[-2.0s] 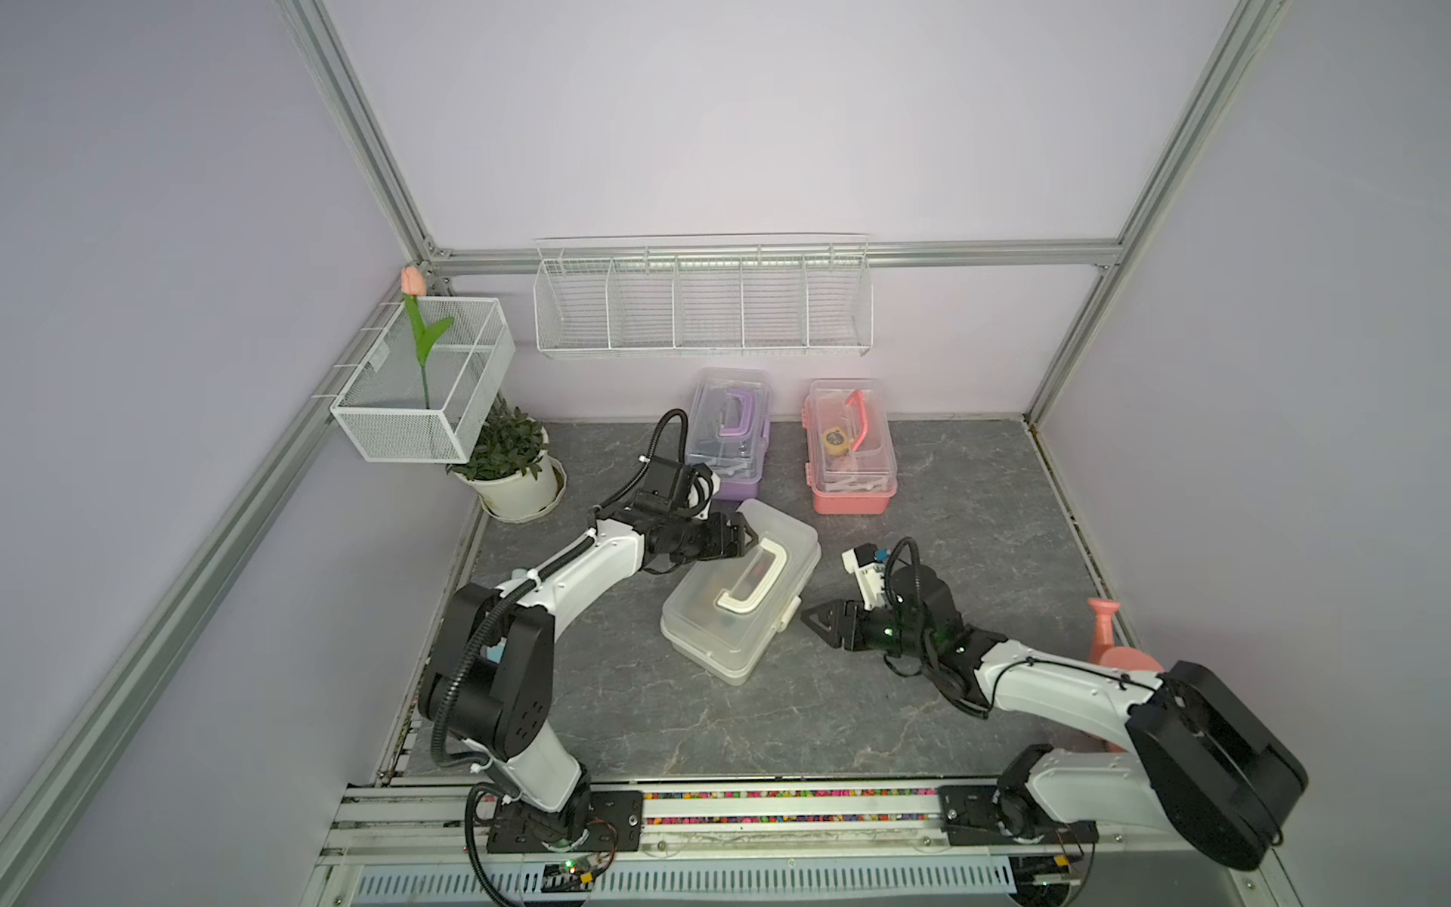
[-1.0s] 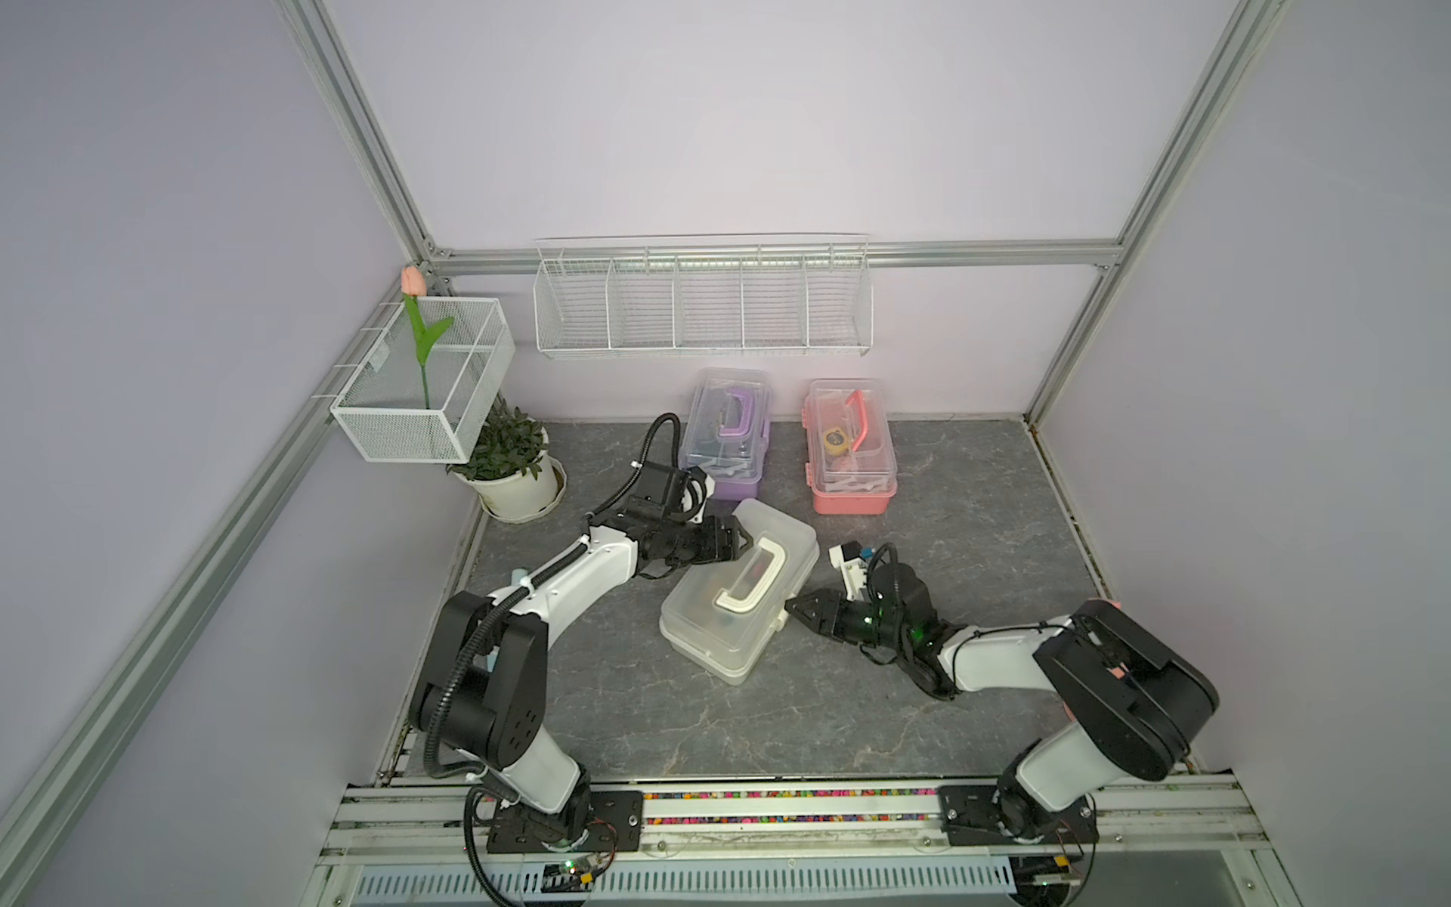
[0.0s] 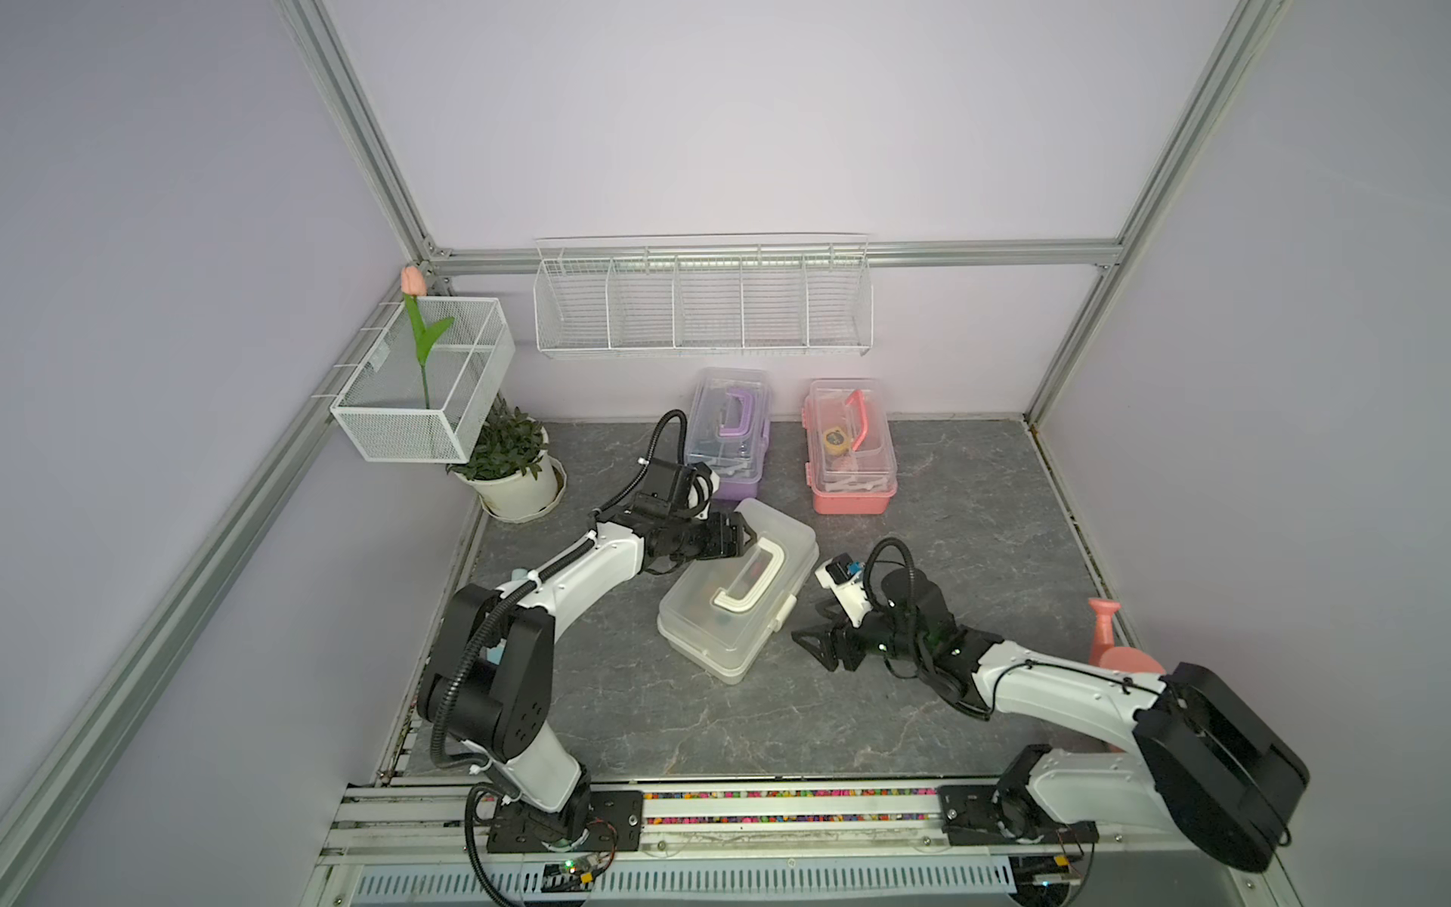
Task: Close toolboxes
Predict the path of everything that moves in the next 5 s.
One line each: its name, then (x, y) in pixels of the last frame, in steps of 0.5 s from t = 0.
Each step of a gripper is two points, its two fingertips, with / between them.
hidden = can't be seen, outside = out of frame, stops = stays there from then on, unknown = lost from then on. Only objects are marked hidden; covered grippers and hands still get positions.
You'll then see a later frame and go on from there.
robot's right gripper: (793, 636)/(816, 610) (786, 633)/(802, 630) (777, 621)/(790, 627) (781, 603)/(792, 611) (775, 608)/(787, 618) (774, 606)/(783, 614) (781, 602)/(789, 609) (781, 607)/(796, 603) (780, 631)/(807, 610) (781, 646)/(806, 613) (768, 627)/(793, 596)

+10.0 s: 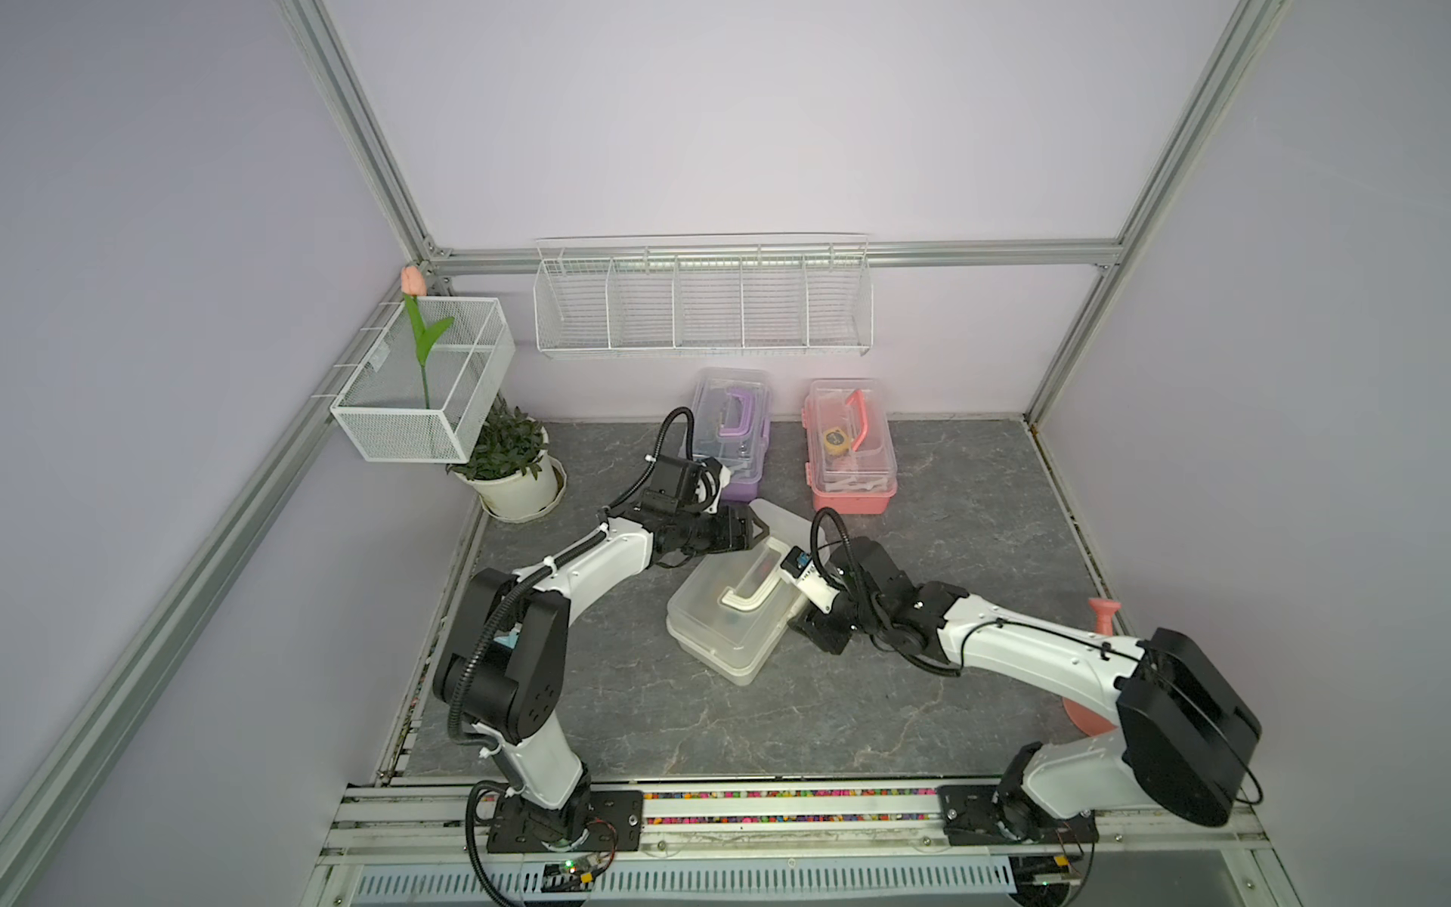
robot's left gripper: (731, 539)/(767, 533) (725, 534)/(762, 528) (725, 533)/(761, 527) (725, 533)/(761, 527) (724, 533)/(761, 527) (725, 533)/(761, 527) (725, 533)/(761, 527) (724, 533)/(761, 527) (709, 546)/(751, 538) (705, 554)/(744, 546) (707, 550)/(739, 543)
robot's right gripper: (791, 623)/(806, 600) (780, 619)/(796, 596) (781, 619)/(796, 597) (781, 620)/(797, 597) (784, 625)/(800, 602) (779, 627)/(794, 605) (777, 627)/(792, 604) (773, 633)/(797, 598) (817, 617)/(841, 609) (791, 602)/(808, 607) (791, 601)/(803, 607)

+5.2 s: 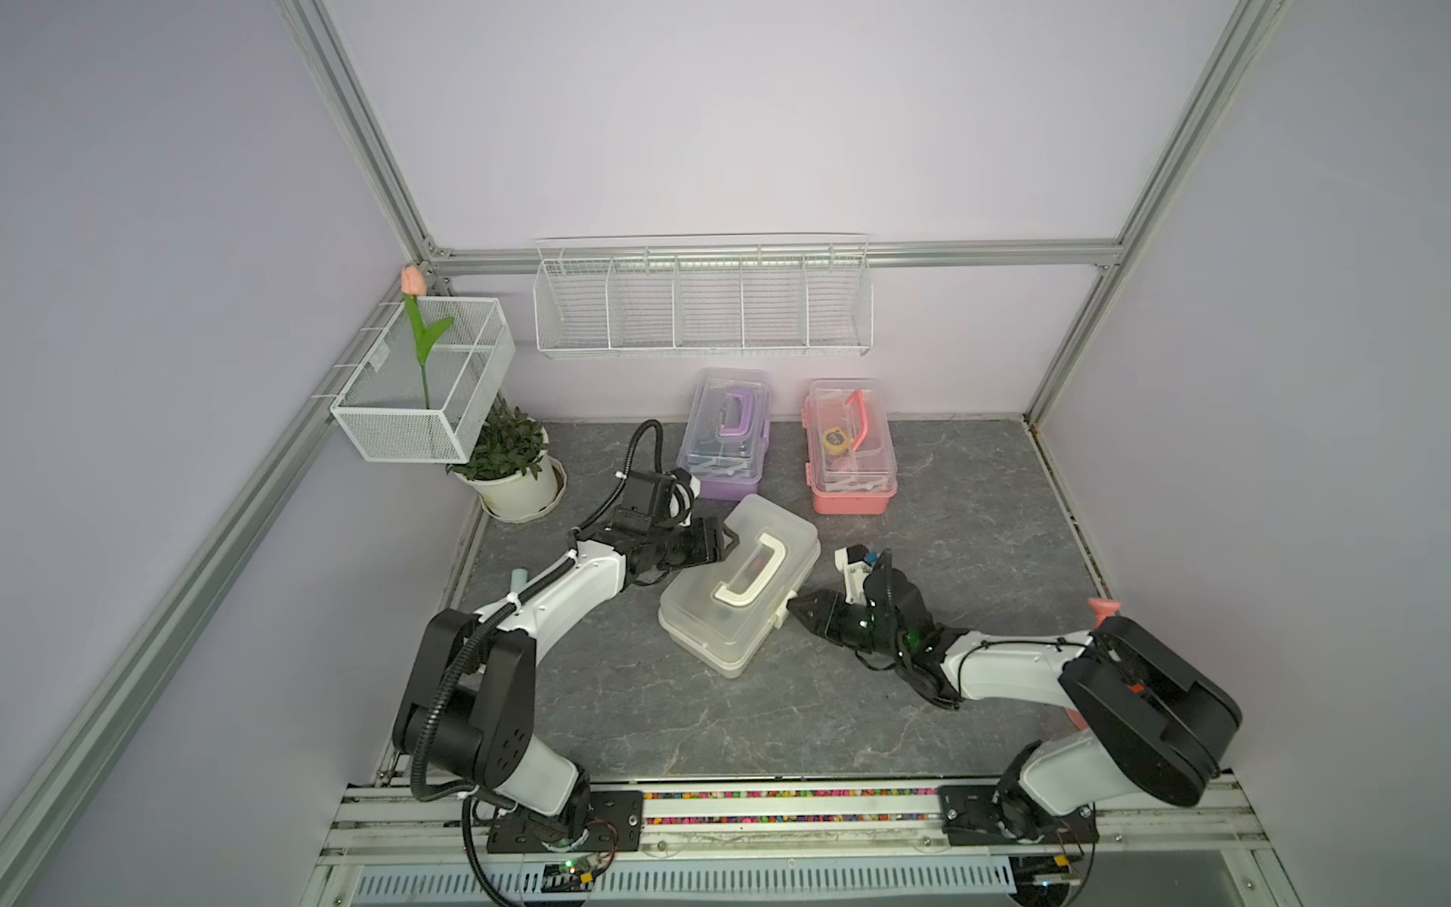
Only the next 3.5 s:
robot's left gripper: (708, 549)/(737, 542) (711, 546)/(739, 540) (717, 537)/(743, 531) (714, 545)/(750, 537) (654, 529)/(707, 516) (530, 538)/(588, 516) (532, 551)/(587, 535) (537, 549)/(593, 533)
robot's right gripper: (788, 604)/(799, 609) (781, 601)/(791, 607) (780, 597)/(788, 603) (804, 581)/(821, 587) (868, 540)/(900, 543) (940, 519)/(993, 521) (943, 553)/(991, 553) (951, 538)/(1000, 541)

